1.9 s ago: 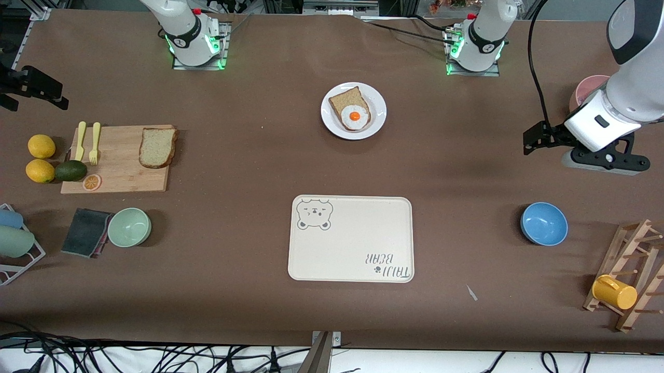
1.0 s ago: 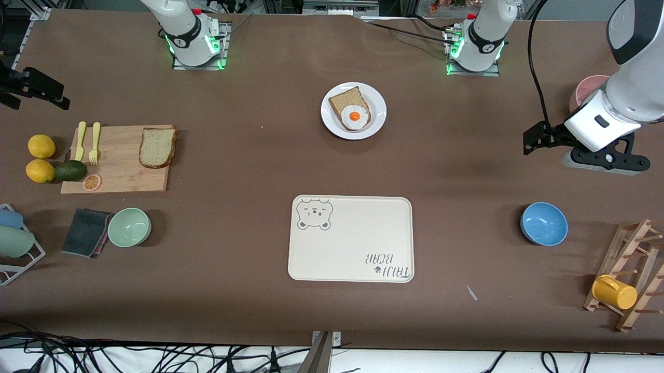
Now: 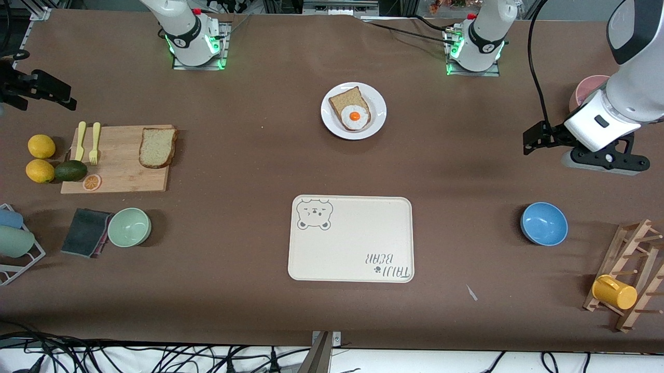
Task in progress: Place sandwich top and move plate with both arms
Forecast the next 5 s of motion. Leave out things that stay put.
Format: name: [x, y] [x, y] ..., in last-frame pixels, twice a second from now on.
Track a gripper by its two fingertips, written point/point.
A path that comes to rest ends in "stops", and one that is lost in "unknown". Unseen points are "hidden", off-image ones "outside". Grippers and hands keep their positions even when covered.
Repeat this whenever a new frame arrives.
plain bread slice: [157, 147] [157, 147] [157, 147] [157, 147] [157, 147] [157, 147] [157, 147] [157, 147] [157, 147] [150, 146] [172, 145]
robot's right gripper: [28, 106]/[73, 106] [32, 107]/[77, 107] [65, 127]/[106, 125] [107, 151]/[144, 148] [141, 160]/[172, 157] [161, 156]/[189, 152] [156, 153]/[184, 153] [155, 150]/[180, 151] [162, 149]/[171, 150] [154, 151]/[158, 151] [170, 137]/[173, 137]

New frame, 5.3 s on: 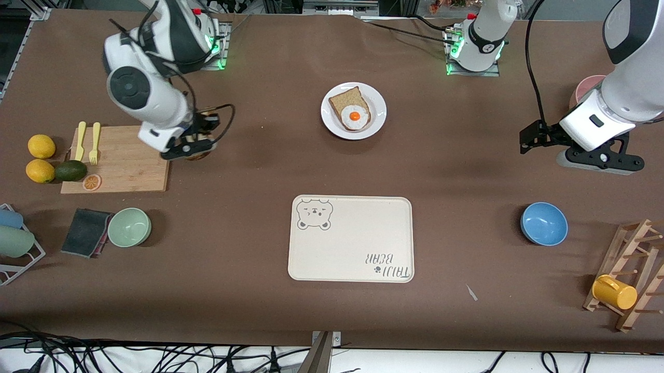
plain bread slice: [195, 144] [263, 123] [326, 104] [336, 106] [345, 108] [354, 110] stops
robot's left gripper: [523, 150]/[563, 155] [523, 148]/[562, 154] [522, 148]/[562, 154] [522, 148]/[562, 154] [519, 147]/[559, 153] [520, 147]/[560, 153] [515, 141]/[553, 147] [471, 127]/[500, 137] [429, 135]/[447, 151] [397, 124]/[410, 138] [385, 122]/[397, 136]
robot's right gripper: [203, 132]/[205, 132] [279, 108]/[281, 108] [338, 92]/[341, 91] [356, 99]/[358, 99] [363, 102]/[367, 102] [352, 111]/[375, 109] [292, 141]/[324, 139] [198, 153]/[232, 160] [97, 144]/[134, 148] [38, 117]/[79, 119] [36, 116]/[78, 119]

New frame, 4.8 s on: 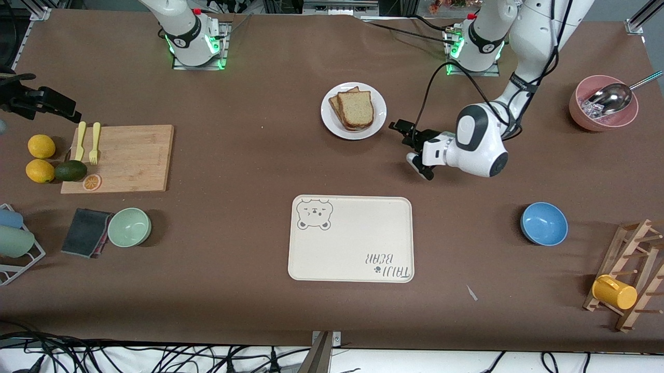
plain bread slice: [356, 108] [356, 108] [356, 108] [355, 107] [354, 106] [353, 120] [346, 144] [350, 173] [354, 200] [358, 226] [359, 238]
white round plate: [354, 111] [354, 111] [354, 111] [353, 110] [352, 109] [350, 124] [344, 147] [348, 177] [352, 204] [355, 229] [356, 241]
bread slice with fried egg: [351, 109] [351, 109] [351, 109] [350, 108] [349, 107] [347, 122] [339, 145] [343, 175] [346, 201] [350, 226] [351, 238]
robot's left gripper: [390, 125]/[402, 139] [384, 115]/[394, 130] [377, 114]/[384, 125] [377, 116]/[380, 122] [374, 117]/[375, 118] [376, 130]/[376, 130] [371, 147]/[372, 147] [376, 174]/[377, 175] [379, 202]/[380, 202] [389, 229]/[389, 229] [381, 230]/[382, 230]
robot's right gripper: [36, 116]/[78, 119] [37, 117]/[79, 120] [49, 121]/[90, 123] stops

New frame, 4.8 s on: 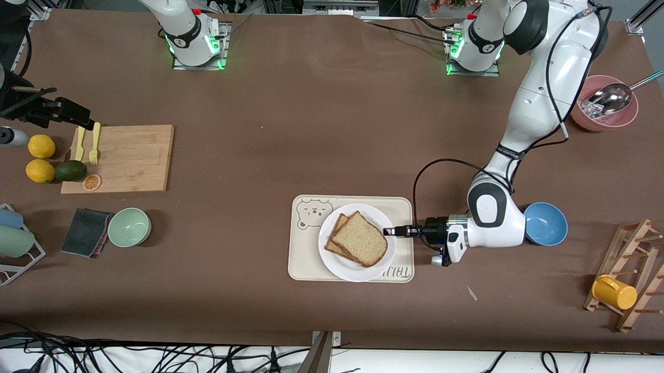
robot's left gripper: [384, 231]/[384, 231] [380, 230]/[381, 230] [378, 228]/[380, 228] [383, 233]/[392, 234] [401, 235]/[413, 238] [419, 234]/[437, 240] [444, 231]/[470, 239] [474, 218]/[507, 225] [525, 182]/[567, 186] [557, 143]/[600, 143] [536, 134]/[578, 136]

